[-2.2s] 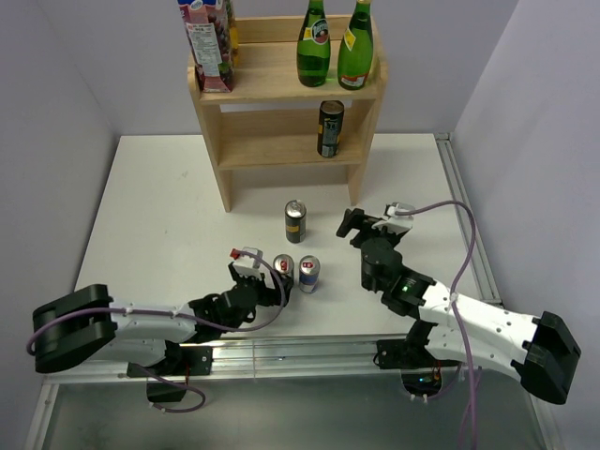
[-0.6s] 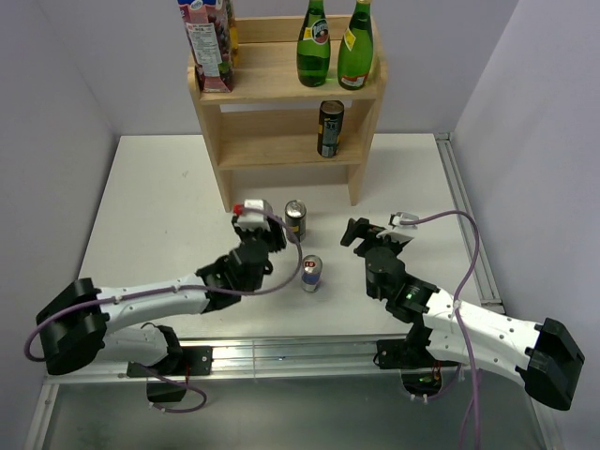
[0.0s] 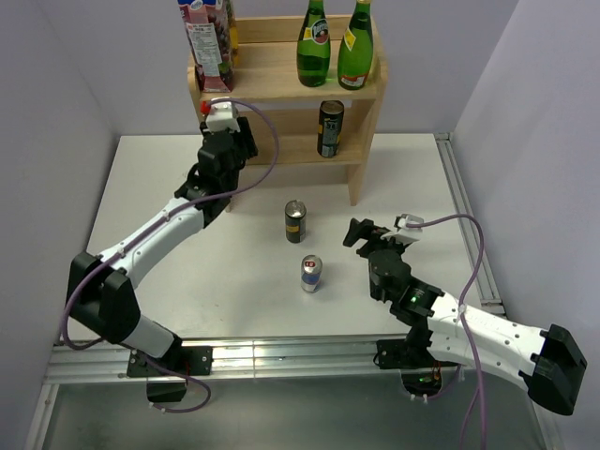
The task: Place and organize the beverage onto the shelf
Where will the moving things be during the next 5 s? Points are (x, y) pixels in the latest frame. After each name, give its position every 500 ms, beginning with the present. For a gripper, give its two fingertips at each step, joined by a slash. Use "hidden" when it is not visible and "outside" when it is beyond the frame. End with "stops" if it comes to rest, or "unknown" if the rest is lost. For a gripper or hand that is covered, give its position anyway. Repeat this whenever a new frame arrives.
blue and silver Red Bull can: (311, 273) (311, 273) (311, 273) (311, 273) (311, 273) (311, 273) (311, 273) (311, 273) (315, 271) (321, 269) (317, 261)
robot's left gripper: (229, 132)/(249, 130) (228, 133)/(247, 131) (228, 140)/(247, 137) (226, 141)/(255, 138) (224, 144)/(256, 139) (210, 156)/(246, 150) (270, 256)/(299, 268) (292, 272)/(317, 288) (312, 269)/(338, 282) (308, 265)/(333, 275) (313, 256)/(331, 262)

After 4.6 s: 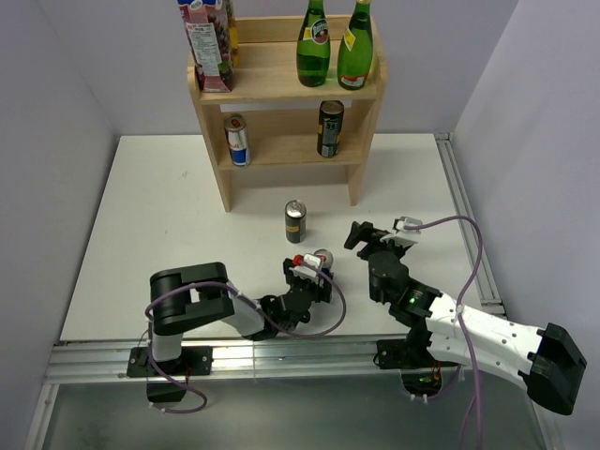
blue and silver Red Bull can: (322, 268) (316, 260) (303, 226) hidden hidden hidden hidden hidden hidden (265, 138) (265, 138)
robot's left gripper: (308, 263)/(333, 273) (312, 255)/(330, 261) (298, 229)/(318, 233) (262, 147)/(283, 146) (262, 140)/(282, 140) (254, 137)/(274, 136) (250, 135)/(281, 133) (250, 135)/(281, 133) (255, 144)/(285, 142) (256, 150)/(287, 149) (253, 155)/(284, 153)

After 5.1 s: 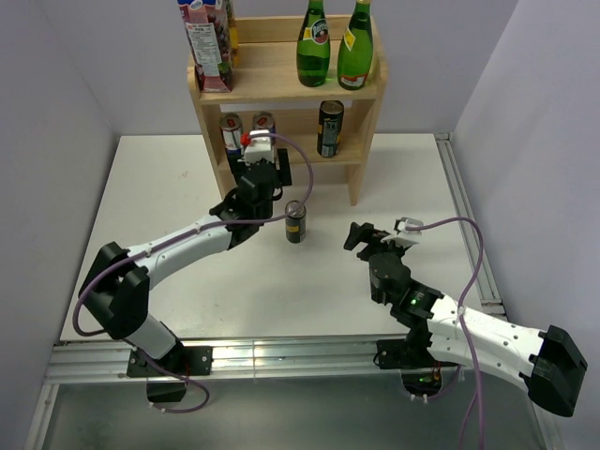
black can with yellow band: (295, 221) (295, 221) (295, 221) (289, 218) (287, 217) (296, 198) (305, 165) (308, 137) stops
robot's left gripper: (250, 163)/(281, 160) (253, 203)/(284, 202) (232, 219)/(263, 216) (215, 221)/(247, 217) (215, 225)/(247, 221) stops
robot's right gripper: (354, 222)/(383, 231) (315, 236)/(345, 232) (279, 233)/(309, 226) (272, 225)/(300, 220) (277, 218)/(297, 216) (286, 210)/(307, 207) (290, 171)/(314, 170) (298, 135)/(323, 136) (295, 138)/(318, 138) (294, 138)/(319, 139) (290, 129)/(320, 132)

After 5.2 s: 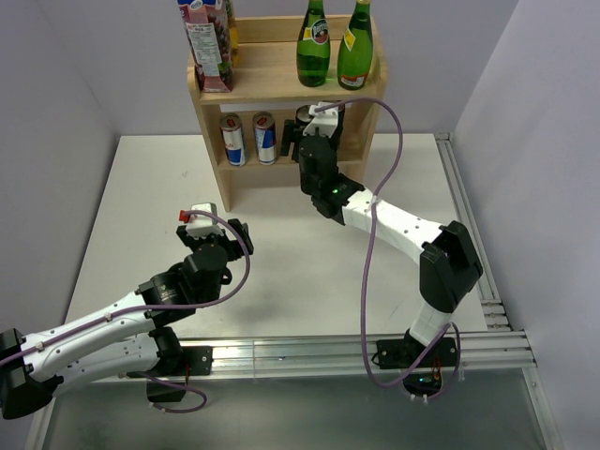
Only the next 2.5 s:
robot's left gripper: (213, 228)/(245, 224) (213, 228)/(245, 224) (211, 220)/(246, 215) (196, 197)/(234, 189) (173, 207)/(210, 201) (161, 213)/(197, 207)
robot's right gripper: (290, 131)/(321, 133) (295, 151)/(325, 154) (323, 182)/(358, 186) (383, 212)/(413, 213) (395, 251)/(419, 236) (404, 248)/(429, 236)

